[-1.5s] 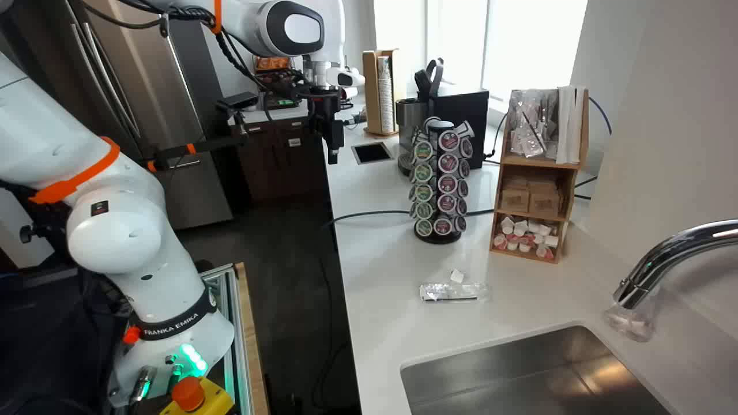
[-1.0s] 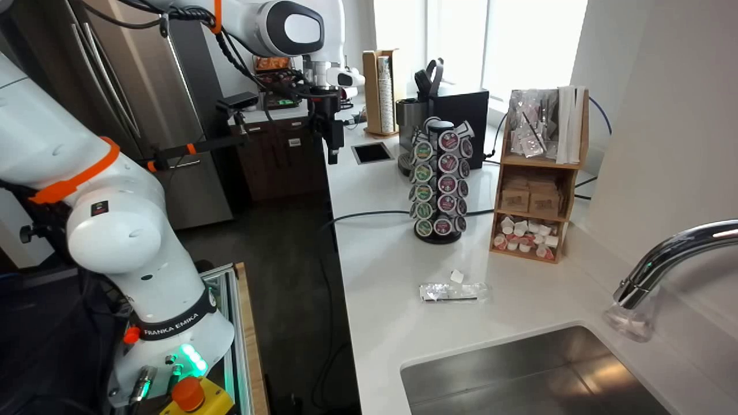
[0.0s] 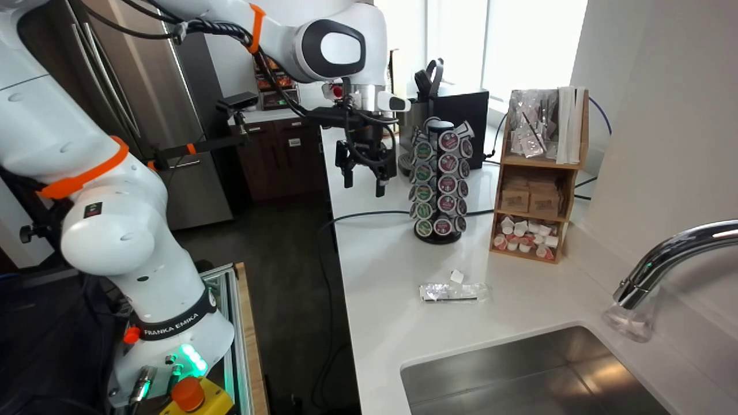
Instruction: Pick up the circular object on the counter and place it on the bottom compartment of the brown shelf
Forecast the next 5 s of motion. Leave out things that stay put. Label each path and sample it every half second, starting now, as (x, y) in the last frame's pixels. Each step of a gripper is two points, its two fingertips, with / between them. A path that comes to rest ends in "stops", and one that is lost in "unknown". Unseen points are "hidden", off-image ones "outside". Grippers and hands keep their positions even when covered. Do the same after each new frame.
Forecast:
gripper: (380, 196)/(350, 188) (428, 218)/(391, 213) (431, 220)/(394, 215) (446, 225)/(409, 220) (460, 240)/(423, 233) (471, 254)/(434, 247) (473, 257)/(437, 249) (478, 274)/(443, 263) (477, 278)/(449, 266) (476, 278)/(451, 266) (472, 280)/(450, 268)

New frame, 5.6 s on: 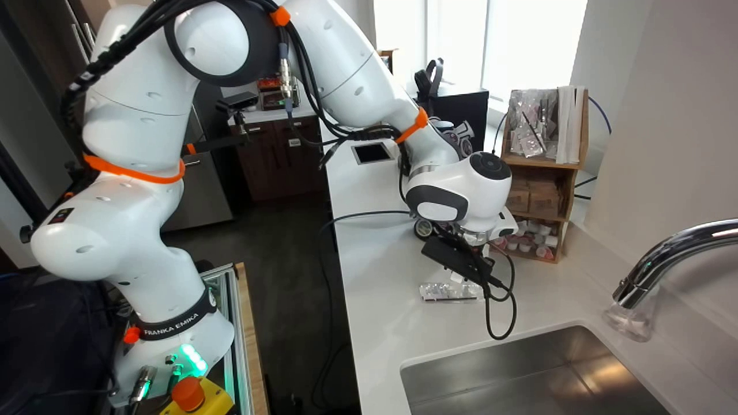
small white creamer cup: (457, 277) (456, 275) (465, 273) (475, 273) (480, 272) (480, 272) hidden hidden hidden hidden hidden
gripper: (466, 279)/(447, 268) (464, 275)/(450, 268) (462, 276)/(451, 270) (470, 259)/(462, 255) (507, 228)/(492, 223) (503, 245)/(482, 238) (500, 267)/(465, 253) (494, 275)/(460, 261) (489, 279)/(465, 268) (487, 277)/(475, 272) (490, 263)/(480, 259)

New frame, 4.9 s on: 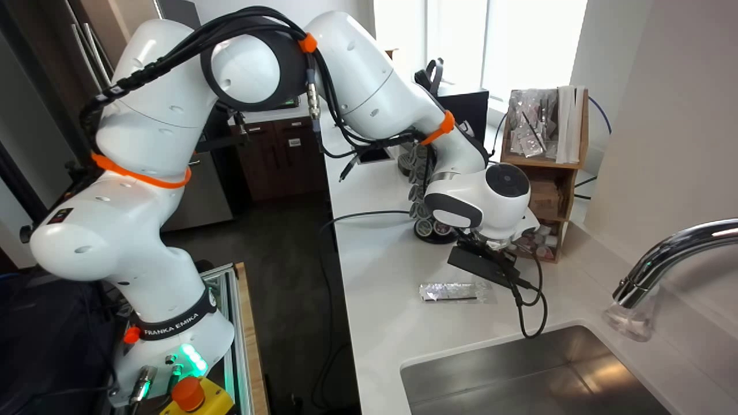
gripper: (485, 269)/(476, 265) (503, 250)/(493, 247) (511, 234)/(501, 232) (513, 233)/(502, 232) (518, 227)/(507, 227) (521, 225)/(505, 224) (536, 233)/(501, 229) (530, 242)/(494, 234) (498, 262)/(463, 250) (452, 285)/(422, 259) (432, 245)/(409, 216)

